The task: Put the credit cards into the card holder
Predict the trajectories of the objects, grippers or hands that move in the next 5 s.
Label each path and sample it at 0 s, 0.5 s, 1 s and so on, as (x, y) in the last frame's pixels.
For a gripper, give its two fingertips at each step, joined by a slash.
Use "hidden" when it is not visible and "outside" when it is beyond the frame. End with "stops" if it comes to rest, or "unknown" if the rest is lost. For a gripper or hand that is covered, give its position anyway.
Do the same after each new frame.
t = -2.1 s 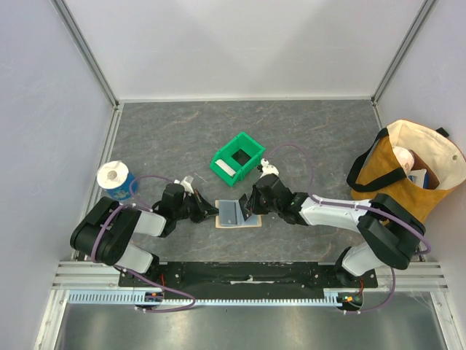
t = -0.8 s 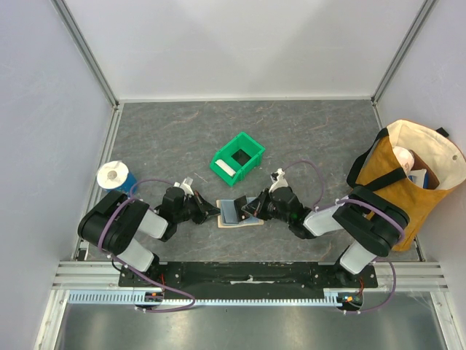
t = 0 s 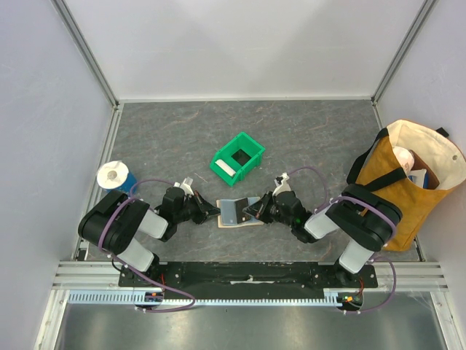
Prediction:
black credit card: (242, 210) (238, 211) (237, 211) (237, 211) (236, 211) (234, 211) stops
robot's right gripper: (243, 211)/(243, 211) (239, 211)/(239, 211) (231, 208)/(242, 211) (229, 211)/(241, 211) (229, 211)/(244, 211) (230, 212)/(244, 211) (228, 213)/(237, 213) (235, 193)/(249, 192) (224, 158)/(239, 155) (217, 166)/(231, 161) (216, 171)/(229, 166)

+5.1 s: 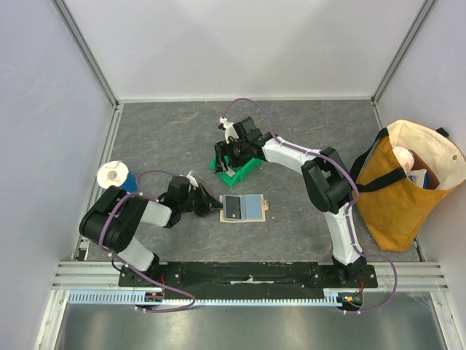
black credit card: hidden hidden hidden (226, 169) (229, 166) (249, 175) (274, 187) (283, 200) (282, 196) (270, 185) (255, 211)
robot's right gripper: (216, 172)/(228, 167) (217, 172)/(226, 168) (218, 169)/(225, 166) (221, 167)/(223, 166) (224, 162)/(224, 162) (235, 150)/(235, 150) (273, 161)/(273, 161) (281, 188)/(281, 188) (282, 193)/(282, 193) (268, 180)/(268, 180) (255, 206)/(255, 206)

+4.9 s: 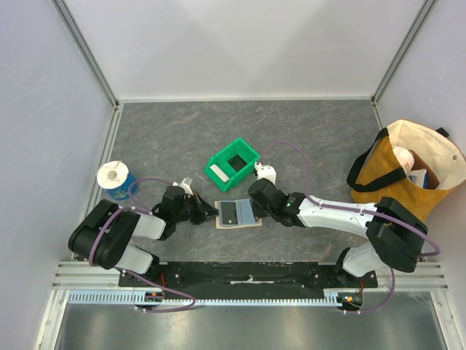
black credit card: (256, 211) (253, 209) (240, 208) (226, 205) (245, 204) (250, 211) (248, 216) stops
robot's right gripper: (255, 206)/(255, 206) (254, 205)/(254, 205) (242, 206)/(242, 206) (223, 206)/(223, 206) (244, 190)/(244, 190) (248, 209)/(248, 209) (248, 214)/(248, 214) (245, 214)/(245, 214) (246, 214)/(246, 214) (245, 214)/(245, 214) (243, 217)/(243, 217)

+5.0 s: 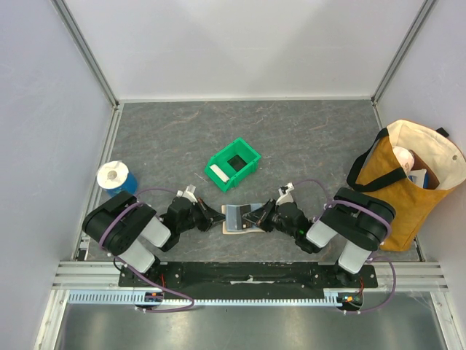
beige card holder: (245, 219) (247, 219) (247, 219) (248, 219) (248, 219) (248, 219) (247, 220) (237, 222) (226, 225) stops
black credit card: (247, 217) (247, 217) (243, 218) (240, 219) (240, 219) (237, 219) (237, 219) (228, 221) (216, 225) stops
robot's left gripper: (227, 218)/(227, 218) (228, 218)/(228, 218) (229, 218)/(229, 218) (229, 218)/(229, 218) (229, 218)/(229, 218) (229, 218)/(229, 218) (229, 218)/(229, 218) (219, 223)/(219, 223) (207, 224)/(207, 224) stops
robot's right gripper: (243, 217)/(243, 217) (247, 210)/(255, 213) (242, 213)/(248, 215) (235, 214)/(239, 215) (242, 214)/(249, 215) (239, 215)/(243, 216) (239, 213)/(246, 214) (249, 198)/(263, 196) (253, 209)/(266, 207) (240, 221)/(253, 217) (247, 222)/(249, 222)

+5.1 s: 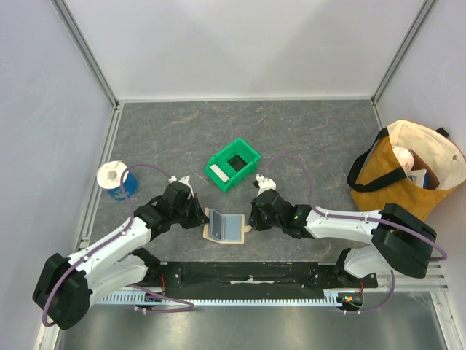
beige card holder: (224, 226) (227, 227) (232, 229) (231, 230) (227, 230) (223, 230) (227, 230) (231, 230) (231, 231) stops
robot's left gripper: (209, 221)/(209, 221) (218, 220)/(218, 220) (233, 226)/(242, 226) (229, 216)/(235, 217) (212, 214)/(212, 214) (192, 218)/(192, 217) (204, 225)/(204, 225) (223, 219)/(223, 219) (230, 223)/(230, 223) (235, 222)/(235, 222) (235, 221)/(235, 221)
robot's right gripper: (249, 222)/(249, 222) (255, 227)/(255, 227) (253, 225)/(253, 225) (252, 224)/(252, 224) (250, 223)/(250, 223) (251, 224)/(251, 224) (251, 224)/(251, 224) (249, 223)/(249, 223) (247, 223)/(247, 223) (238, 224)/(238, 224) (232, 220)/(237, 219)

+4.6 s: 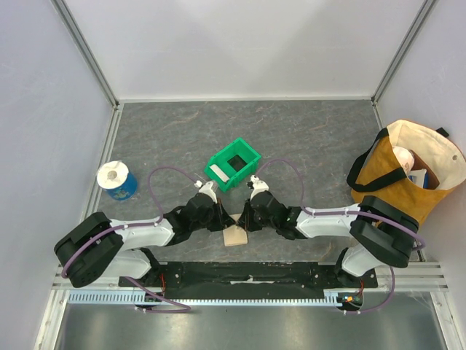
robot's right gripper: (237, 224)/(237, 224) (232, 217)/(237, 216) (250, 217)/(250, 217) (245, 223)/(245, 223) (243, 227)/(243, 227) (239, 228)/(239, 228) (238, 226)/(238, 226) (236, 226)/(236, 226) (242, 222)/(242, 222) (245, 221)/(246, 221) (240, 225)/(242, 225)

